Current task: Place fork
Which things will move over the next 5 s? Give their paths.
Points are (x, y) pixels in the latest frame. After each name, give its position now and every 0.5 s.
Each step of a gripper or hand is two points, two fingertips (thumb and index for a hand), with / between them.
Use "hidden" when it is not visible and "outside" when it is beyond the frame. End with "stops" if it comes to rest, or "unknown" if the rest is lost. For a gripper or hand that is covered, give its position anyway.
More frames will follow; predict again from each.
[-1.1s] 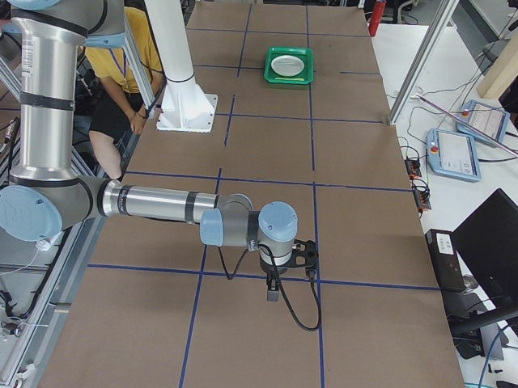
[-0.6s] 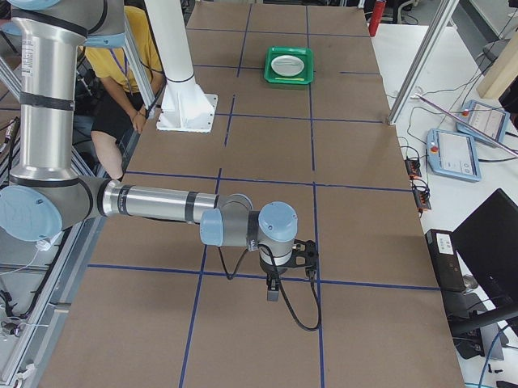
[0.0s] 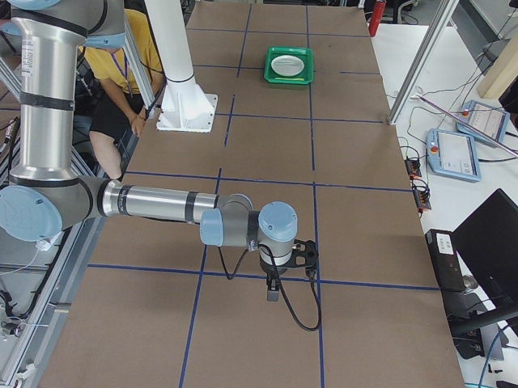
pale plastic fork: (287, 65) (287, 65) (287, 65) (287, 65) (287, 65) (287, 65) (287, 65) (287, 62) (289, 58) (294, 50) (293, 52)
right gripper: outside outside outside (286, 61)/(286, 58) (283, 65)/(283, 62) (282, 65)/(282, 63) (282, 65)/(282, 63) (281, 62)/(281, 61) (282, 58)/(282, 56) (287, 50)/(287, 48) (286, 51)/(286, 50)
hand on the left: (143, 125)/(139, 136) (130, 117)/(127, 126) (117, 108)/(114, 116) (103, 85)/(99, 88) (92, 54)/(85, 51) (93, 54)/(86, 50) (94, 53)/(87, 49) (122, 93)/(119, 97) (142, 123)/(141, 132) (142, 125)/(139, 135) (138, 125)/(134, 136)

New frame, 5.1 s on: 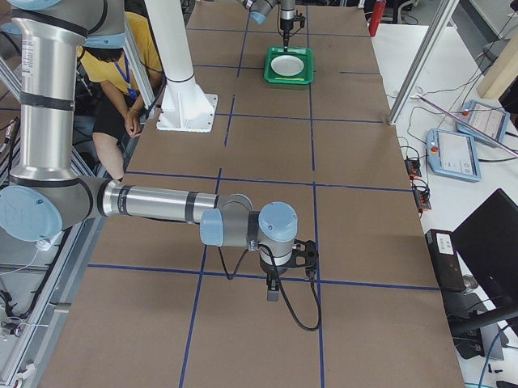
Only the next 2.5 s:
right gripper: (286, 52)/(286, 50) (286, 52)/(286, 50) (288, 43)/(288, 40) (293, 25)/(293, 23) outside outside

